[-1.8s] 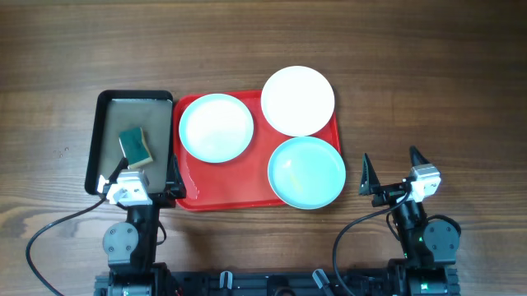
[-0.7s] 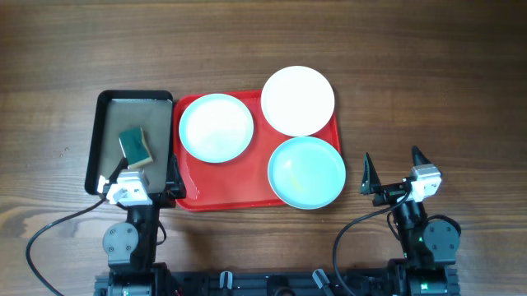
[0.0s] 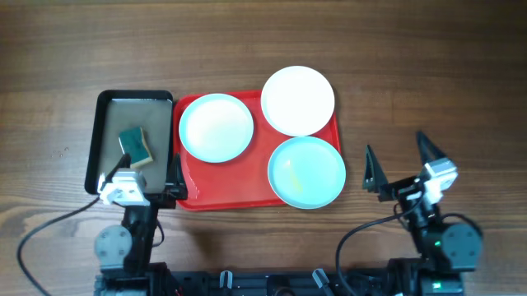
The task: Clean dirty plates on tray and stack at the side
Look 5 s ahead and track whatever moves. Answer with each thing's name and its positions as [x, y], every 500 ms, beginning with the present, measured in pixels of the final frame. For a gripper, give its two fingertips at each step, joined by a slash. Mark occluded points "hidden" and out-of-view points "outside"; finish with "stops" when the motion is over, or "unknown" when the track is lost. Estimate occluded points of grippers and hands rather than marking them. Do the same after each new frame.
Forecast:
light blue plate: [216, 127] [216, 127] [216, 127] [216, 127] [211, 130] [209, 131] [211, 134] [215, 138] [216, 139] [212, 136] [212, 138]
green and yellow sponge: [136, 148] [136, 148] [136, 148] [136, 148] [136, 148] [137, 152] [157, 147] [183, 140] [200, 135] [203, 134] [223, 148]
robot's left gripper: [130, 154]/[175, 154] [124, 133]/[171, 125] [134, 132]/[174, 116] [91, 133]/[128, 107] [94, 139]/[130, 114] [129, 150]/[142, 141] [138, 151]/[138, 151] [174, 121]/[174, 121] [203, 134]/[204, 134] [221, 140]/[221, 140] [219, 152]/[219, 152]
robot's right gripper: [369, 144]/[417, 130] [329, 66]/[354, 53] [243, 105]/[269, 99] [246, 108]/[256, 106] [246, 129]/[248, 128] [245, 129]/[245, 128] [242, 127]/[242, 127] [253, 140]/[253, 140] [251, 134]/[251, 134] [246, 133]/[246, 133] [246, 135]/[246, 135]

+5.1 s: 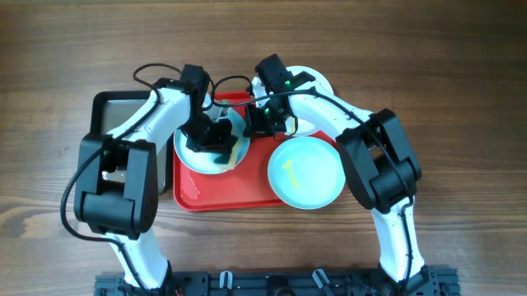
light blue plate: [212, 139] [211, 141] [211, 140] [211, 141] [211, 141] [216, 142] [227, 126] [240, 107] [283, 85] [348, 62] [398, 119]
green and yellow sponge: [227, 151] [222, 150] [217, 137] [218, 142] [203, 141] [156, 103] [145, 103] [144, 113] [146, 117] [149, 115] [172, 109]
robot's left gripper: [230, 151]/[230, 151] [190, 129]/[190, 129] [237, 130]/[237, 130] [200, 143]/[200, 143] [210, 125]/[210, 125] [164, 79]/[164, 78] [137, 107]/[137, 107] [137, 108]/[137, 108] [137, 108]/[137, 108] [143, 105]/[143, 105] [167, 97]/[168, 97]
robot's right gripper: [245, 135]/[246, 135] [245, 134]/[245, 134] [245, 135]/[245, 135] [245, 136]/[245, 136] [245, 136]/[245, 136] [246, 140]/[247, 140] [270, 109]/[270, 109] [265, 96]/[265, 96] [255, 101]/[255, 101] [392, 66]/[392, 66] [429, 139]/[429, 140]

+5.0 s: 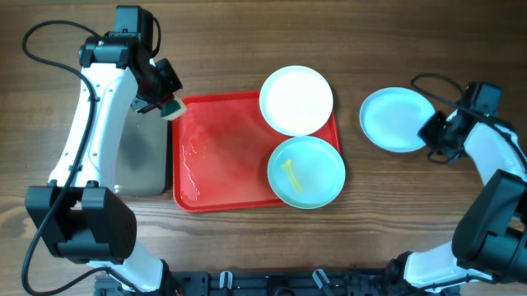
teal plate: [306, 173] [306, 173] [305, 167] [279, 158] [240, 150] [227, 149] [225, 152] [222, 153] [220, 154] stops
green and yellow sponge: [172, 109] [172, 109] [172, 109] [172, 109] [172, 109] [180, 112] [198, 134] [213, 161] [210, 158] [206, 155] [213, 158]
robot's left gripper: [167, 97]/[168, 97] [167, 97]/[168, 97] [167, 97]/[168, 97] [167, 97]/[168, 97] [167, 97]/[168, 97] [178, 103]/[179, 103] [208, 137]/[208, 137] [237, 161]/[237, 161] [204, 137]/[204, 136] [249, 146]/[249, 146] [209, 155]/[209, 154]
robot's right gripper: [429, 139]/[429, 140] [363, 129]/[377, 134] [336, 165]/[347, 166] [342, 164]/[343, 164] [267, 146]/[267, 146] [262, 144]/[269, 143] [255, 144]/[255, 144] [256, 142]/[256, 142] [254, 142]/[254, 142] [257, 142]/[258, 142] [253, 146]/[253, 146]

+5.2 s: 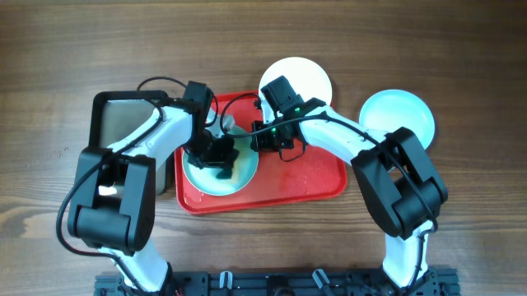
teal plate: [220, 160] [221, 153] [221, 146] [231, 140] [244, 135] [254, 114] [247, 128] [299, 131] [376, 124] [397, 123] [397, 123]
white plate: [296, 92] [296, 92] [296, 92] [296, 92] [296, 92] [296, 92] [296, 92] [296, 92] [296, 92] [296, 92] [254, 136]
green and yellow sponge: [229, 167] [235, 155] [242, 144] [219, 128] [184, 110] stops
robot's left gripper: [233, 167]/[233, 167] [196, 141]/[196, 141] [247, 157]/[247, 157] [191, 130]/[191, 130] [178, 97]/[178, 97] stops
robot's right gripper: [253, 146]/[253, 146] [253, 144]/[253, 144] [253, 144]/[253, 144] [254, 143]/[254, 143] [281, 127]/[281, 127] [282, 113]/[282, 112] [276, 105]/[277, 105] [321, 105]/[321, 105] [446, 128]/[447, 129] [327, 98]/[338, 103] [288, 147]/[290, 148]

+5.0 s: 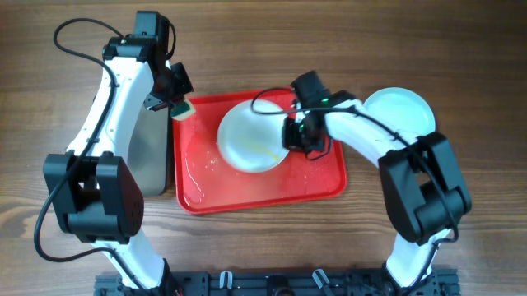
white plate: [254, 136] [242, 154] [241, 144] [240, 132] [242, 128] [237, 133] [239, 129] [237, 128] [236, 127] [233, 132] [232, 131]
green and yellow sponge: [182, 109] [182, 109] [196, 118] [215, 131] [251, 145] [221, 130] [254, 139] [248, 129] [239, 118] [239, 133] [236, 131]
robot's left gripper: [179, 98]/[179, 98] [179, 99]/[179, 99] [179, 99]/[179, 99] [218, 115]/[218, 115] [257, 140]/[257, 140] [215, 119]/[215, 118] [259, 139]/[259, 139] [225, 133]/[225, 133] [240, 111]/[240, 111] [225, 141]/[225, 141] [239, 111]/[239, 111]
robot's right gripper: [288, 147]/[290, 148] [259, 124]/[273, 115] [269, 132]/[269, 132] [275, 125]/[275, 125] [276, 125]/[276, 125] [272, 127]/[273, 127] [272, 124]/[272, 124] [269, 127]/[269, 127] stops

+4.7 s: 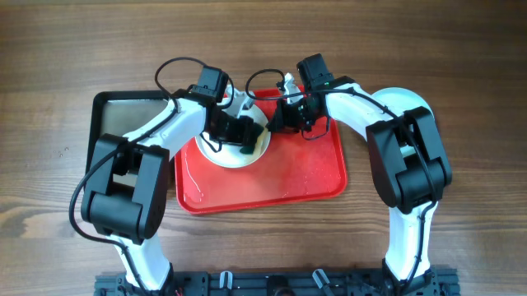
white plate: [233, 133] [231, 130] [245, 124] [258, 116] [269, 104] [277, 95] [334, 94] [382, 95] [387, 105] [392, 115] [397, 123]
green and yellow sponge: [253, 141] [221, 123] [198, 110] [180, 101] [181, 104] [181, 106] [181, 106] [177, 109] [159, 123] [140, 137] [125, 148]
robot's left gripper: [255, 142]/[255, 142] [211, 111]/[212, 111] [201, 107]/[202, 107] [176, 92]/[176, 92] [177, 96]/[177, 96] [177, 96]/[177, 96] [177, 96]/[177, 95] [177, 96]/[177, 96] [153, 107]/[153, 106] [111, 153]/[136, 137] [89, 84]/[123, 53]
robot's right gripper: [268, 129]/[268, 129] [267, 128]/[267, 128] [265, 133]/[265, 133] [299, 93]/[299, 93] [294, 93]/[294, 92] [295, 89]/[295, 89] [295, 106]/[295, 106] [433, 121]/[434, 121] [395, 112]/[412, 123] [328, 106]/[352, 108] [376, 52]/[425, 58]

